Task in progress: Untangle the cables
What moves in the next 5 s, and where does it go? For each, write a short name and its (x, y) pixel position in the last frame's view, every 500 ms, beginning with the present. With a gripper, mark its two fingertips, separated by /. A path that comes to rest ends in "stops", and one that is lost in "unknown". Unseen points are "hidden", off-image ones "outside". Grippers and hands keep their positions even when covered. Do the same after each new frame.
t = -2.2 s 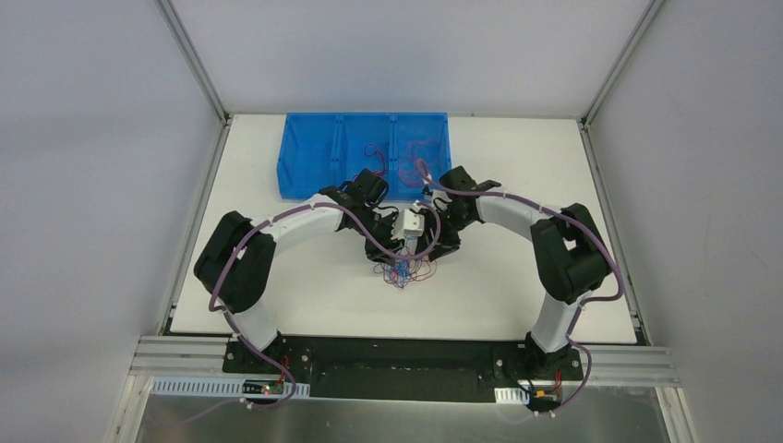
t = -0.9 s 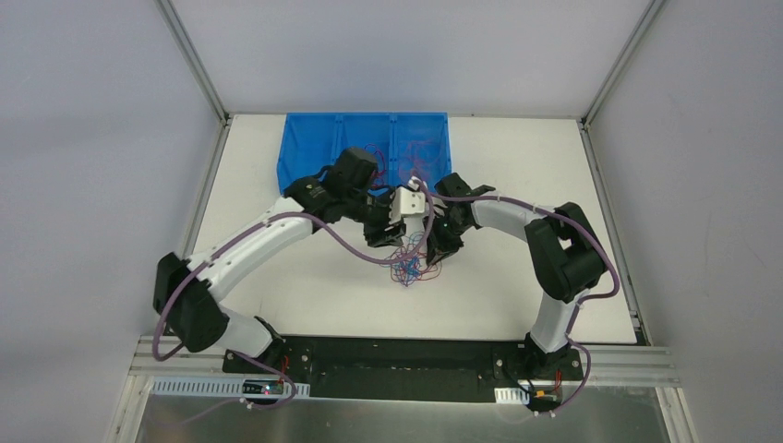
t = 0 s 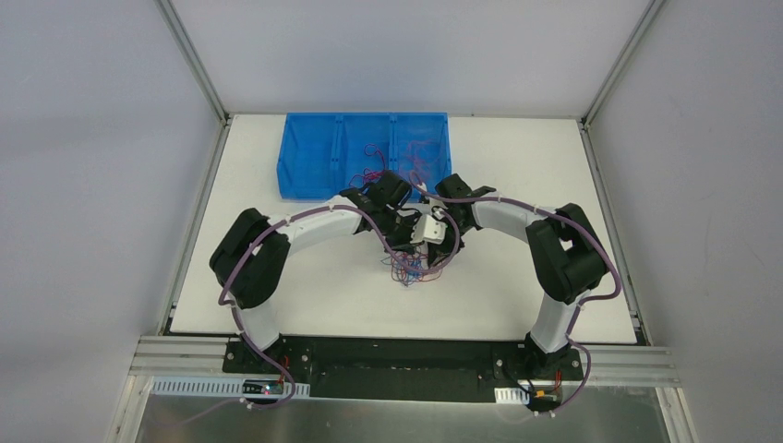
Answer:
blue cable: (409, 267) (404, 219) (363, 100) (373, 120) (389, 169) (381, 166) (343, 120) (298, 101) (311, 156) (316, 166) (316, 166)
blue cable: (412, 266) (417, 250) (424, 252) (429, 255) (433, 257) (433, 257) (433, 257) (433, 249) (424, 222) (410, 194) (406, 187)
blue cable: (415, 263) (422, 250) (428, 248) (433, 250) stops
red cable: (412, 267) (417, 258) (422, 259) (426, 262) stops
red cable: (417, 269) (423, 266) (428, 266) (432, 267) stops
robot's left gripper: (417, 251)/(417, 252) (399, 161)/(399, 162) (342, 33)/(343, 34) (366, 92)/(367, 93) (383, 104)/(384, 105) (385, 103)/(386, 103) (300, 28)/(301, 28) (286, 107)/(287, 107) (292, 123)/(323, 128) (372, 171)/(384, 205) (398, 174)/(418, 196)
robot's right gripper: (430, 264)/(432, 264) (433, 264)/(433, 264) (443, 264)/(443, 264) (444, 256)/(465, 238) (394, 202)/(413, 182) (363, 175)/(374, 163) (398, 226)/(398, 226) (409, 216)/(409, 216) (402, 188)/(402, 188) (387, 152)/(387, 152) (378, 149)/(378, 149)

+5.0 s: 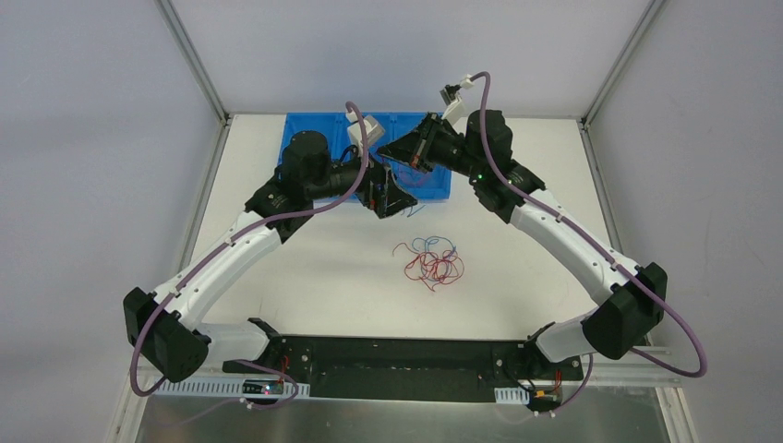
blue cable: (406, 187) (394, 183) (340, 145) (320, 144) (318, 162) stops
blue cable: (437, 251) (437, 251) (437, 251) (437, 251) (437, 251) (437, 251) (439, 253) (430, 253) (404, 232) (346, 171) (281, 104)
red cable: (428, 264) (428, 264) (428, 264) (428, 264) (428, 264) (428, 265) (429, 268) (431, 270) (444, 268) (467, 264) (475, 266)
red cable: (436, 268) (436, 268) (436, 268) (436, 268) (436, 268) (436, 269) (437, 272) (440, 273) (456, 275) (482, 275) (484, 270)
robot's left gripper: (396, 174)/(417, 198) (411, 179)/(412, 180) (345, 157)/(346, 157) (295, 132)/(322, 135) (297, 149)/(326, 159) (386, 230)/(400, 243) (415, 238)/(431, 249) (428, 244)/(434, 247) (406, 210)/(407, 210) (299, 126)/(299, 126) (267, 89)/(268, 89)
robot's right gripper: (378, 149)/(378, 149) (378, 142)/(378, 142) (413, 126)/(428, 140) (428, 179)/(447, 185) (448, 255)/(471, 252) (456, 275)/(462, 274) (460, 279)/(460, 279) (463, 279)/(463, 279) (488, 279)/(488, 279) (510, 282)/(510, 282) (508, 282)/(508, 282)

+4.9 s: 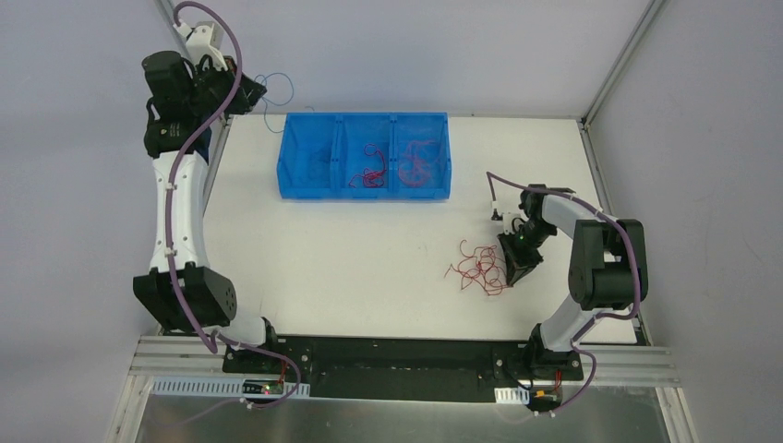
blue cable: (279, 100) (296, 132) (308, 152) (312, 157) stops
red cable: (477, 267) (461, 261) (444, 259) (422, 259) (395, 245) (362, 220) (331, 208) (306, 261) (307, 261) (308, 261) (333, 187)
red cable: (487, 272) (469, 261) (451, 258) (429, 258) (404, 245) (378, 221) (350, 209) (314, 261) (314, 261) (314, 261) (329, 227)
robot's left gripper: (264, 85)/(265, 85) (285, 108)/(296, 110) (313, 144)/(339, 158) (397, 245)/(407, 271) (403, 251)/(404, 252) (343, 216)/(344, 217) (312, 185)/(315, 187) (333, 207)/(341, 218) (287, 252)/(301, 276) (288, 257)/(288, 258) (334, 150)/(334, 151)
robot's right gripper: (509, 283)/(509, 283) (490, 261)/(490, 261) (459, 248)/(459, 248) (438, 250)/(438, 250) (441, 244)/(441, 244) (488, 237)/(488, 237) (531, 252)/(531, 252) (508, 244)/(517, 244) (495, 244)/(509, 243) (490, 243)/(503, 243) (483, 227)/(497, 226)

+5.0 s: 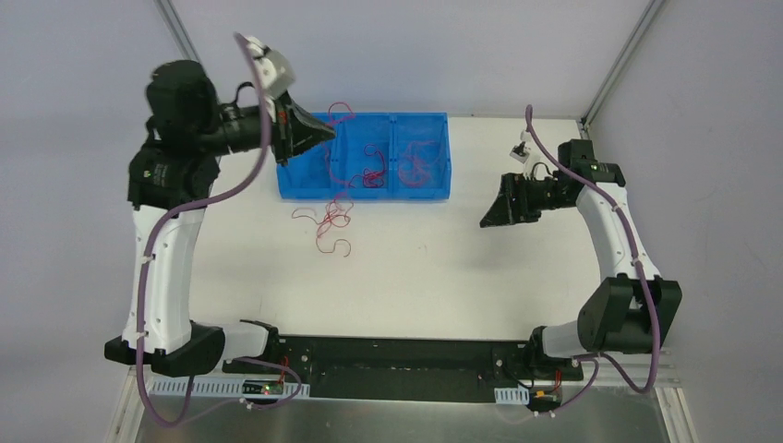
red cable: (335, 181) (389, 175) (387, 148) (376, 138) (372, 129) (383, 124) (291, 122) (266, 114) (321, 117) (347, 131) (349, 111)
red cable: (330, 224) (413, 259) (409, 255) (420, 254) (448, 253) (476, 263) (491, 271) stops
robot's left gripper: (337, 129)/(337, 130) (367, 77)/(368, 78) (377, 30)/(377, 31) outside outside outside outside outside outside outside outside
robot's right gripper: (481, 223)/(496, 222) (449, 226)/(463, 209) (409, 260)/(412, 255) (441, 245)/(441, 245) (488, 278)/(491, 274) (520, 278)/(520, 278) (533, 280)/(533, 280) (533, 277)/(533, 277) (527, 266)/(527, 266) stops

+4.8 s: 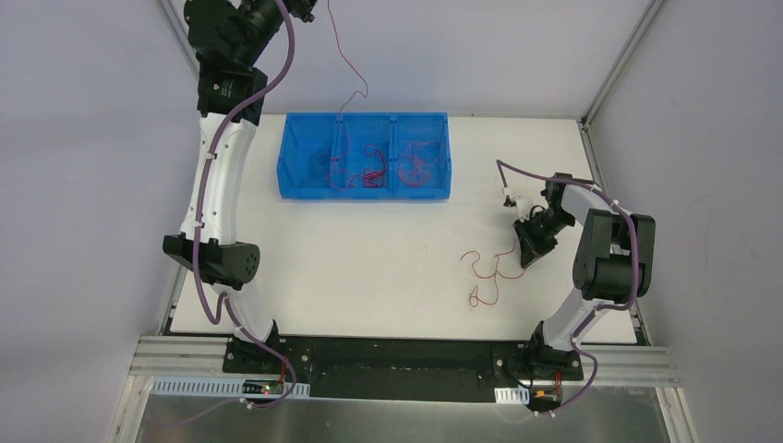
red cable: (347, 110) (351, 113) (353, 113) (364, 136) (367, 158) (371, 169) stops
red cable: (492, 274) (492, 274) (492, 274) (492, 274) (492, 275) (479, 271) (455, 245) (434, 245) (424, 252) (418, 262) (425, 245)
robot's left gripper: outside outside outside (351, 37)/(352, 37) (354, 105)/(355, 105) (355, 126)/(377, 134) (346, 123)/(367, 142) (411, 191)/(420, 219) (428, 203)/(436, 220) (425, 213)/(432, 234) (419, 218)/(423, 246)
robot's right gripper: (523, 265)/(523, 265) (523, 265)/(523, 265) (522, 267)/(522, 267) (521, 268)/(521, 268) (520, 268)/(520, 268) (505, 252)/(505, 252) (470, 222)/(470, 222) (439, 213)/(439, 213) (427, 219)/(427, 219) stops

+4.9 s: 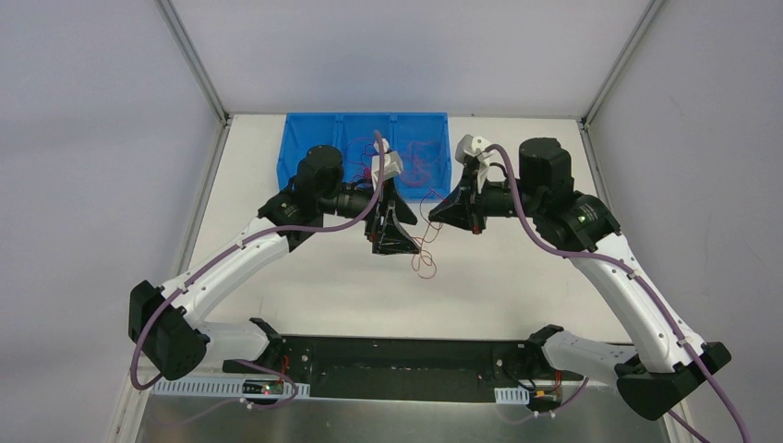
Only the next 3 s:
red cable: (427, 241) (415, 259) (411, 237) (382, 152) (376, 150) stops
robot's left gripper: (419, 219)/(422, 247) (426, 208)/(434, 233) (432, 214)/(433, 215) (382, 131)/(383, 132) (360, 124)/(371, 127) (334, 114)/(361, 122) (283, 185)/(316, 188)
robot's right gripper: (428, 216)/(428, 216) (423, 211)/(423, 211) (421, 205)/(425, 196) (437, 195)/(464, 172) (448, 194)/(476, 174) (451, 198)/(478, 181) (493, 218)/(524, 222)

